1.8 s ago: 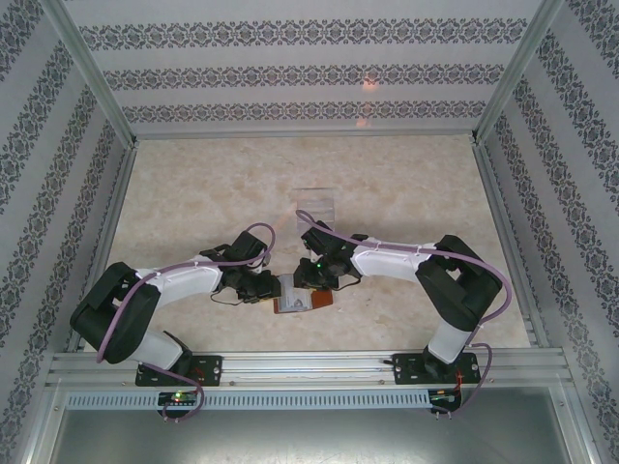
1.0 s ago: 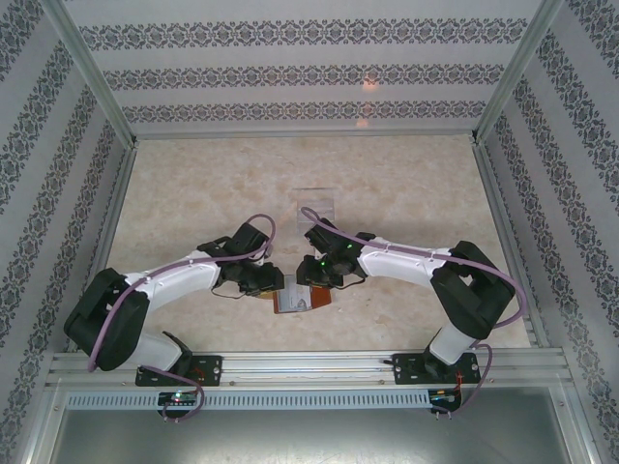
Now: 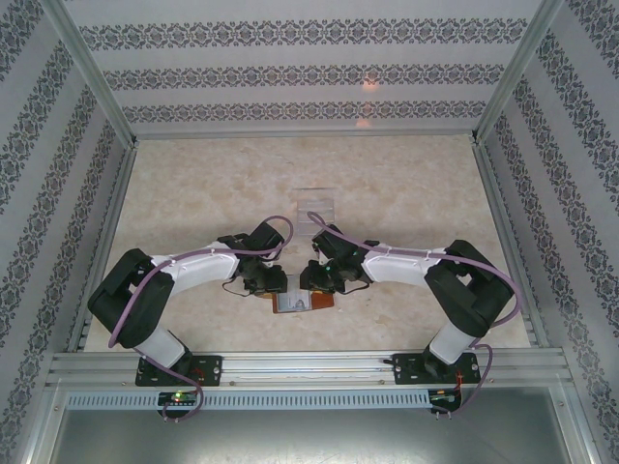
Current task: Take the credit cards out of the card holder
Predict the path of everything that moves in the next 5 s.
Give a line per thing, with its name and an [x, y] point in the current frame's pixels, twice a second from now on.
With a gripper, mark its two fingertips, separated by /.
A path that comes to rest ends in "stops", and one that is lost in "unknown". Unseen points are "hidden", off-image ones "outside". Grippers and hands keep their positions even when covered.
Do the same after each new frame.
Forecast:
white printed credit card: [299, 293] [301, 292] [304, 292] [311, 291] [314, 290] [314, 289] [314, 280] [321, 252] [321, 226] [315, 208] [315, 217]
robot's right gripper: [303, 287]/[310, 289] [303, 289]/[306, 290] [311, 286]/[311, 286] [325, 286]/[325, 286] [319, 284]/[320, 284] [314, 286]/[317, 286] [315, 283]/[316, 283] [321, 249]/[322, 249] [331, 222]/[331, 221] [320, 209]/[320, 209] [320, 218]/[320, 218]

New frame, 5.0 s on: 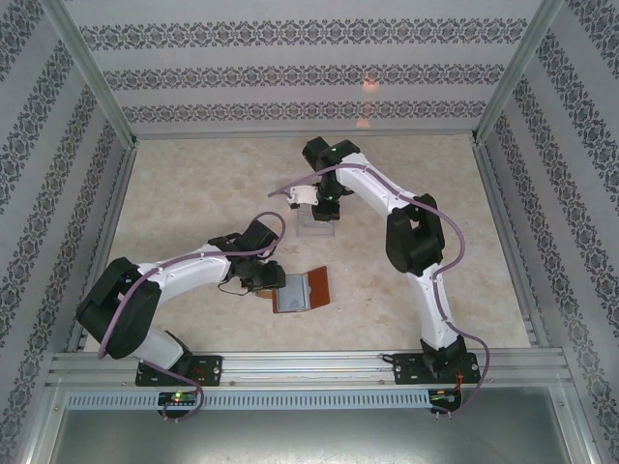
robot's right gripper: [320, 219]/[320, 218] [319, 215]/[320, 210] [317, 210]/[318, 207] [314, 219]/[314, 218] [315, 209]/[315, 209] [317, 211]/[317, 210] [318, 206]/[318, 205] [309, 241]/[310, 241] [288, 278]/[290, 278] [285, 289]/[294, 290] [290, 290]/[308, 290]

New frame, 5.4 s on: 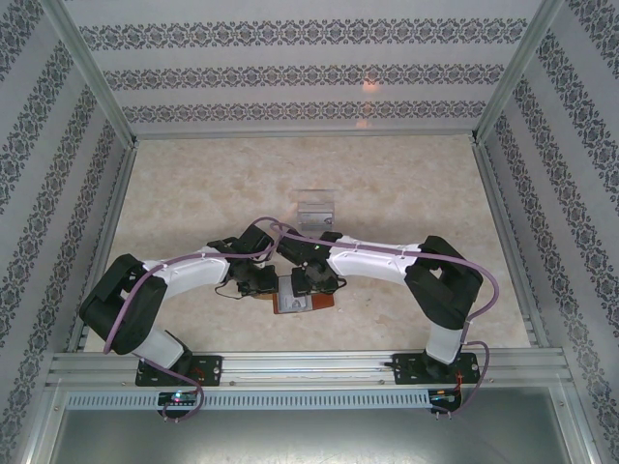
robot's left gripper: [271, 291]/[275, 290] [271, 291]/[275, 290] [272, 287]/[277, 286] [278, 286]/[282, 285] [278, 287]/[282, 287] [277, 288]/[282, 288] [278, 288]/[281, 288] [278, 288]/[281, 288] [277, 288]/[281, 288] [282, 285]/[288, 285] [282, 289]/[287, 288]
robot's right gripper: [302, 291]/[320, 289] [320, 291]/[338, 287] [323, 286]/[336, 283] [308, 281]/[314, 281] [301, 283]/[306, 284] [298, 284]/[302, 284] [297, 285]/[300, 285] [297, 288]/[304, 288] [301, 285]/[311, 286] stops

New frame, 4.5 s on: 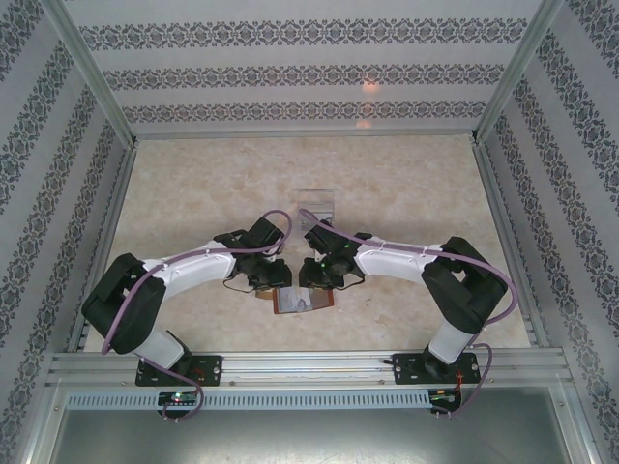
white printed credit card: [299, 293] [300, 293] [300, 293] [298, 293] [305, 292] [313, 291] [312, 291] [311, 291] [322, 272] [328, 234] [315, 214]
robot's right gripper: [303, 285]/[311, 286] [303, 284]/[311, 285] [305, 285]/[309, 287] [304, 287]/[305, 288] [317, 284]/[317, 284] [322, 286]/[323, 286] [318, 285]/[320, 285] [315, 290]/[316, 290] [326, 269]/[326, 269] [331, 237]/[332, 236] [327, 218]/[327, 218]

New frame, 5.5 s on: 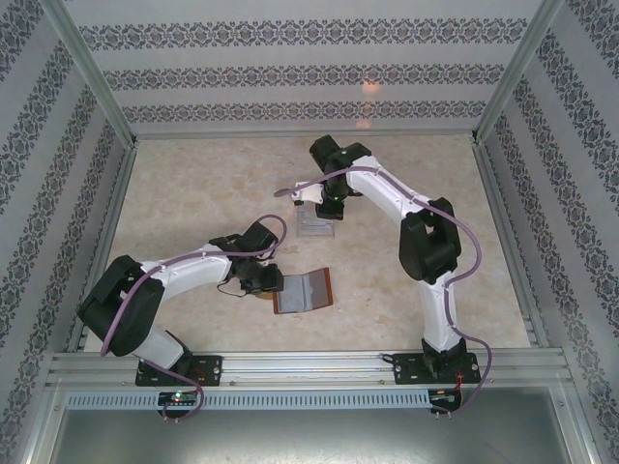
robot's right gripper: [323, 215]/[323, 215] [321, 222]/[321, 221] [325, 210]/[326, 205] [321, 212]/[323, 208] [316, 245]/[319, 244] [302, 269]/[305, 269] [292, 284]/[293, 284] [281, 293]/[285, 294] [288, 293]/[300, 293] [299, 293]/[315, 291] [312, 293]/[328, 290]

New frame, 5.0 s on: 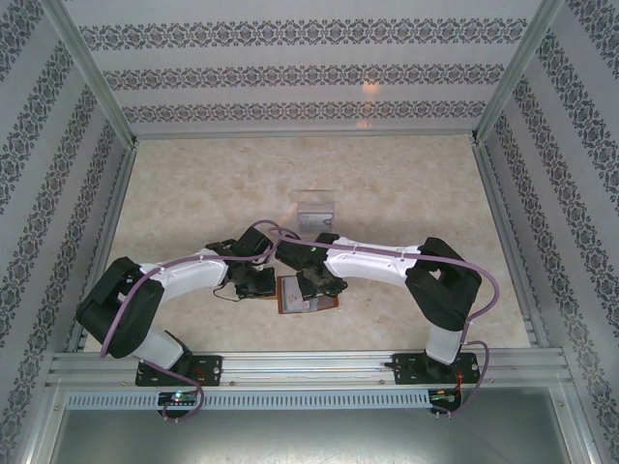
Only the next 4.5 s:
robot's left gripper: [270, 293]/[272, 293] [276, 285]/[279, 285] [282, 292]/[286, 291] [282, 293]/[286, 292] [282, 293]/[286, 292] [282, 293]/[286, 292] [282, 292]/[286, 292] [284, 287]/[292, 287] [284, 293]/[291, 292] [283, 293]/[289, 293]
robot's right gripper: [312, 293]/[328, 290] [321, 292]/[336, 288] [324, 290]/[331, 288] [309, 290]/[314, 289] [301, 289]/[305, 289] [302, 290]/[308, 291] [301, 290]/[311, 290] [305, 287]/[315, 288] [306, 289]/[313, 290] [307, 290]/[309, 290]

